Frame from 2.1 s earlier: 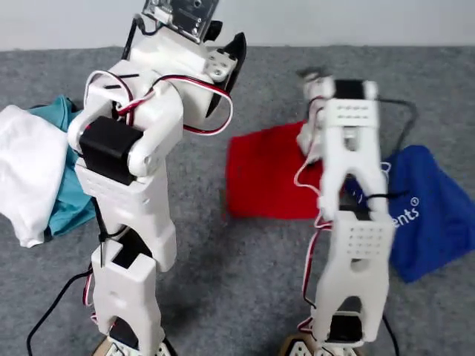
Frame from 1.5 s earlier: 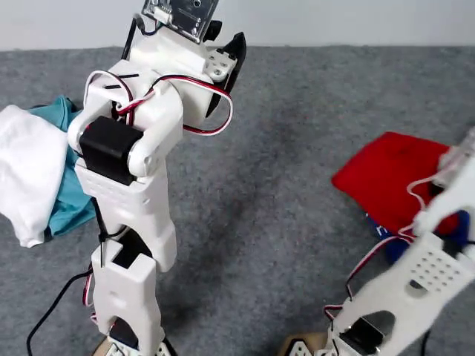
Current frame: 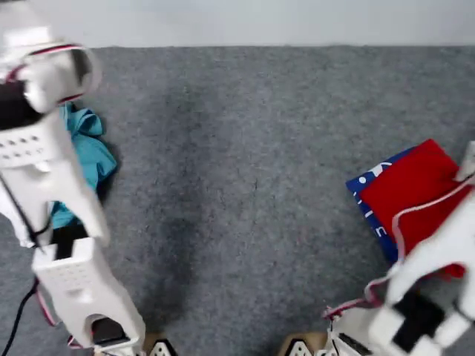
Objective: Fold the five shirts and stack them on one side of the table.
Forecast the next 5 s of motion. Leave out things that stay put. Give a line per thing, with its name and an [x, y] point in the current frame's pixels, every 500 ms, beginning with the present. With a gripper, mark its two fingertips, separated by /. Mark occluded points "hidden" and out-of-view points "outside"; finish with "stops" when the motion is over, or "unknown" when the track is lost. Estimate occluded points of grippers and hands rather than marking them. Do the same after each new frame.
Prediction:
white shirt: [27, 169] [27, 169] [49, 166] [70, 163] [92, 160] [92, 160] [92, 160] [92, 160] [92, 160] [112, 158] [237, 147]
left gripper: [48, 70]/[74, 63] [0, 159]/[9, 148] [57, 141]/[68, 134] [115, 122]/[128, 120] [172, 104]/[187, 105] outside outside outside outside outside outside
right gripper: [462, 177]/[474, 181] [393, 194]/[408, 197] [396, 193]/[411, 196] [398, 192]/[413, 195] [401, 191]/[416, 194] [313, 183]/[329, 179] [230, 180]/[247, 170] [162, 196]/[181, 180] [153, 193]/[162, 185] [199, 124]/[206, 119] [273, 53]/[284, 48]

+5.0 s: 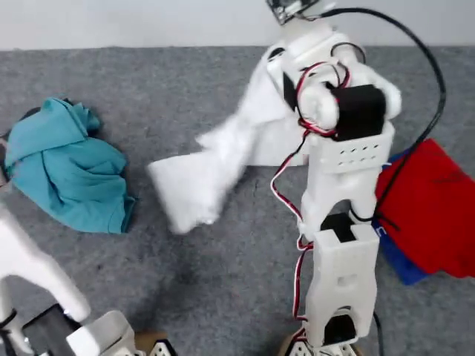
white shirt: [237, 147] [245, 154] [229, 137] [247, 147] [247, 147] [247, 145] [247, 145] [247, 145] [247, 145] [245, 147] [242, 147]
left gripper: outside [157, 189]/[166, 191] [138, 188]/[147, 190] [221, 222]/[229, 228] [220, 220]/[226, 225] [226, 210]/[233, 215] [220, 207]/[227, 211] [209, 207]/[217, 210] [212, 220]/[223, 226] [209, 216]/[215, 220] [176, 160]/[182, 163]
right gripper: [273, 53]/[284, 48] [276, 68]/[286, 62] [273, 47]/[285, 42] [327, 70]/[335, 65] [327, 70]/[335, 65] [325, 70]/[334, 65] [325, 70]/[334, 65] [325, 70]/[334, 65] [325, 70]/[334, 65] [318, 83]/[327, 79] [318, 83]/[327, 79]

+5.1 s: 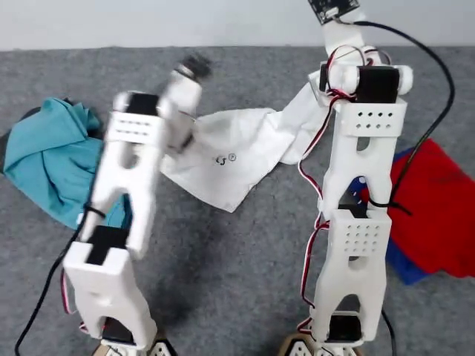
white shirt: [241, 147] [237, 146] [233, 145] [230, 145] [230, 145] [231, 142] [239, 127] [246, 125] [235, 151] [237, 86] [234, 88]
left gripper: [169, 148]/[176, 151] [187, 168]/[199, 172] [205, 187]/[222, 193] [218, 200]/[236, 206] [223, 202]/[236, 207] [217, 189]/[224, 192] [160, 117]/[167, 119] [100, 67]/[110, 72] [63, 32]/[78, 39] [103, 7]/[113, 7] [115, 41]/[124, 44]
right gripper: [318, 83]/[327, 79] [314, 83]/[323, 79] [311, 83]/[320, 79] [309, 83]/[318, 79] [309, 83]/[318, 79] [310, 79]/[319, 75] [325, 58]/[335, 53] [369, 37]/[386, 29] [385, 49]/[409, 40] [339, 11]/[353, 10] [347, 65]/[358, 61]

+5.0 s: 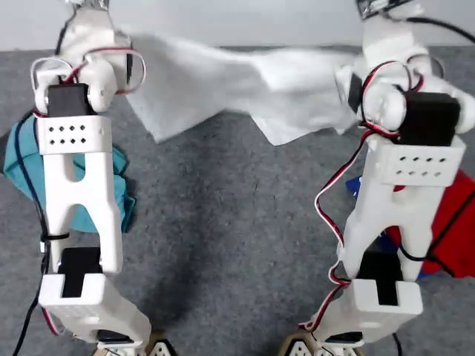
white shirt: [234, 88] [249, 137] [242, 171] [237, 198] [234, 196] [231, 194] [230, 190] [229, 187] [228, 186] stops
left gripper: [115, 41]/[124, 44] [106, 108]/[115, 111] [113, 164]/[122, 168] [120, 207]/[128, 210] [124, 190]/[132, 194] [129, 174]/[136, 177] [131, 168]/[137, 171] [128, 164]/[135, 167] [124, 153]/[131, 156] [117, 134]/[125, 137] [117, 146]/[128, 149]
right gripper: [347, 65]/[358, 61] [356, 152]/[367, 147] [346, 193]/[357, 188] [336, 220]/[346, 215] [323, 191]/[332, 187] [311, 162]/[319, 158] [300, 142]/[307, 139] [292, 137]/[303, 133] [292, 133]/[308, 128] [317, 127]/[340, 121] [318, 149]/[345, 145]

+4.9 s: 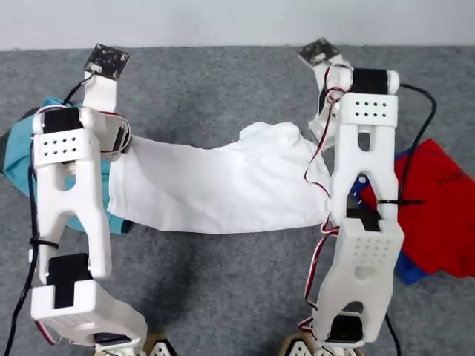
white shirt: [225, 185] [225, 186] [225, 187] [225, 188] [226, 190] [226, 192] [226, 193] [226, 193] [227, 193] [227, 193] [229, 197]
left gripper: [117, 141]/[125, 144] [115, 166]/[142, 170] [112, 192]/[159, 195] [112, 207]/[167, 211] [113, 215]/[170, 221] [115, 223]/[172, 230] [114, 214]/[172, 220] [125, 209]/[183, 216] [134, 207]/[192, 216] [140, 206]/[151, 210] [133, 214]/[140, 217]
right gripper: [319, 142]/[345, 138] [313, 176]/[342, 173] [307, 210]/[339, 207] [306, 227]/[334, 225] [308, 232]/[327, 230] [310, 238]/[320, 236] [311, 242]/[320, 240] [311, 242]/[320, 240] [311, 242]/[320, 240] [311, 242]/[320, 240] [311, 247]/[320, 245]

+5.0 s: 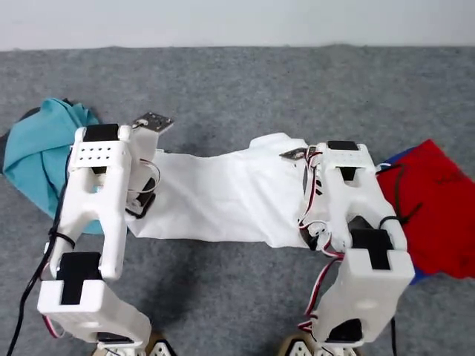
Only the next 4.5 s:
white shirt: [229, 197] [230, 210] [237, 222] [237, 223] stops
left gripper: [133, 214]/[140, 217] [98, 228]/[105, 232] [82, 248]/[91, 252] [107, 236]/[115, 240] [133, 224]/[140, 227] [154, 214]/[161, 217] stops
right gripper: [311, 247]/[320, 245] [325, 260]/[334, 260] [340, 279]/[349, 280] [327, 245]/[342, 245] [314, 212]/[336, 209] [303, 186]/[330, 181] [300, 188]/[324, 182] [302, 190]/[315, 187] [299, 212]/[308, 210] [278, 225]/[286, 222]

